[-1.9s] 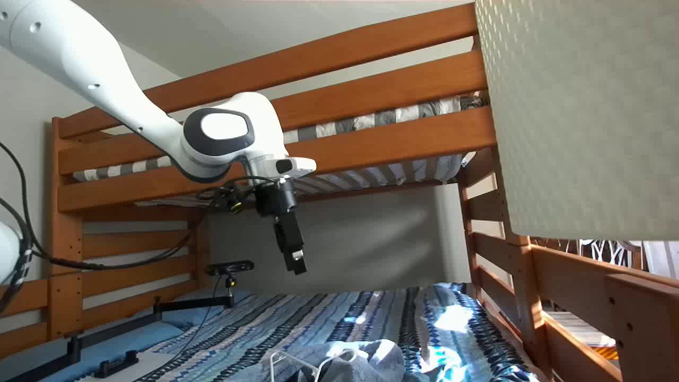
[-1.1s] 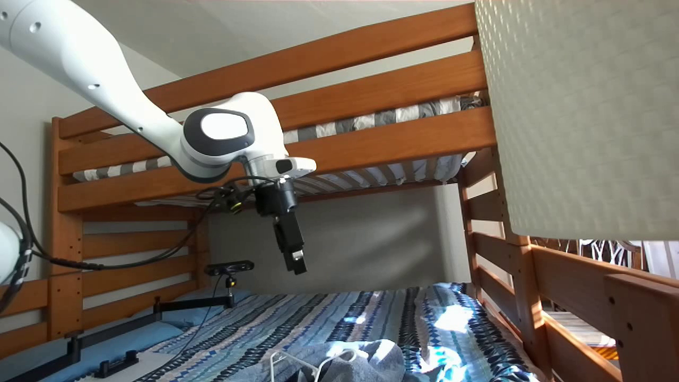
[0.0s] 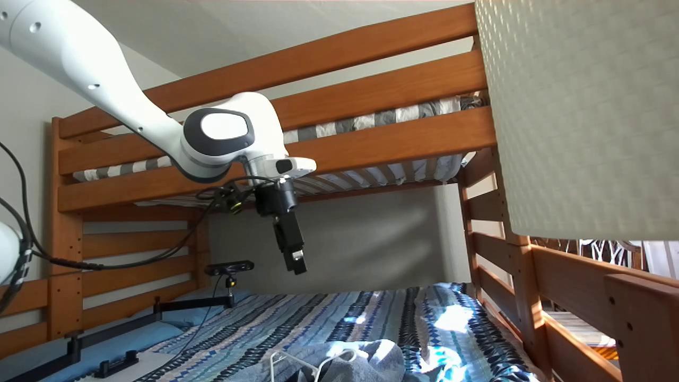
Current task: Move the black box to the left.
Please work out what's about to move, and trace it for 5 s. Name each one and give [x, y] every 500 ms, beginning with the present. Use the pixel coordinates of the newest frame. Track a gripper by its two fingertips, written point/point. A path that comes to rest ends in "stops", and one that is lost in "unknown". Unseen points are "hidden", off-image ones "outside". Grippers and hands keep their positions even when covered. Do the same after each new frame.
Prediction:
gripper: [300, 273]/[293, 270] [300, 273]/[293, 270] [309, 272]/[301, 270] [362, 281]/[356, 280] [391, 273]/[398, 280] [407, 262]/[428, 279] [437, 263]/[451, 281] [433, 262]/[448, 282] [436, 263]/[450, 284] [443, 324]/[468, 340] outside

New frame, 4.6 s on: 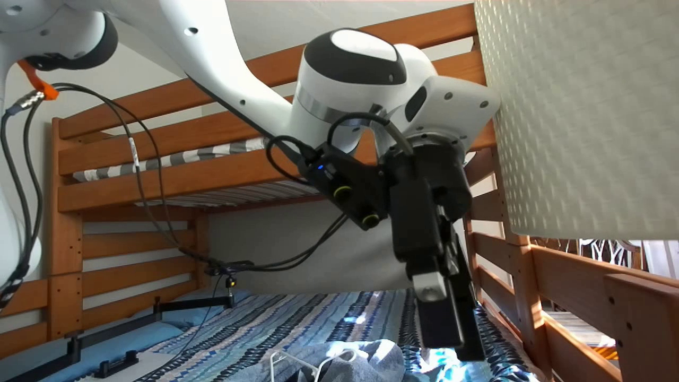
gripper: [444, 346]/[471, 359] outside outside outside outside outside outside outside outside outside outside

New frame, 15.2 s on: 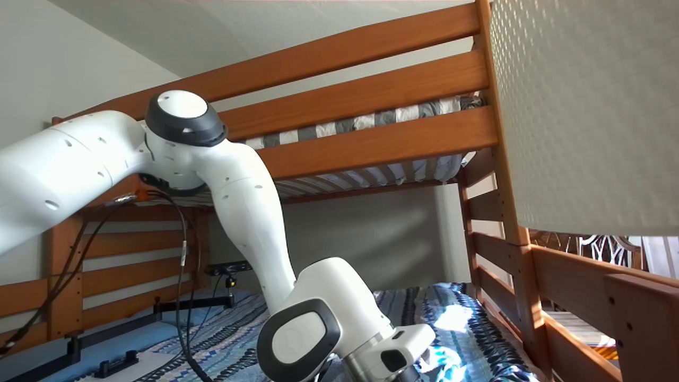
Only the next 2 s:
gripper: outside outside outside outside/[391, 375] [380, 352]/[369, 329]

